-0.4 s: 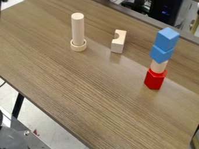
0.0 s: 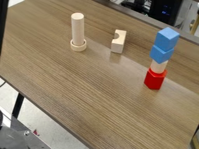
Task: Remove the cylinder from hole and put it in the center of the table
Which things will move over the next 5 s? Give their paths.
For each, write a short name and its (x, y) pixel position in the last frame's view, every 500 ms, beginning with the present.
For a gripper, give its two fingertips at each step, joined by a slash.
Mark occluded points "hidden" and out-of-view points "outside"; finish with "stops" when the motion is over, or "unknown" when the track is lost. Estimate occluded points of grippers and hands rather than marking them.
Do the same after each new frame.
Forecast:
tall wooden cylinder: (78, 31) (78, 31) (78, 31) (77, 31) (76, 31) (75, 31) (74, 31) (85, 10) (119, 5) (116, 21) (113, 34)
black robot gripper: outside outside outside outside outside outside (62, 22)/(76, 25) outside outside outside (101, 19)/(115, 26)

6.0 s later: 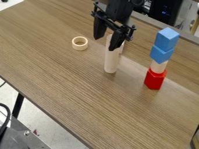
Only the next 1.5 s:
black robot gripper: (97, 39)/(111, 50) (97, 28)/(115, 41) (95, 0)/(113, 5) (95, 0)/(113, 6)

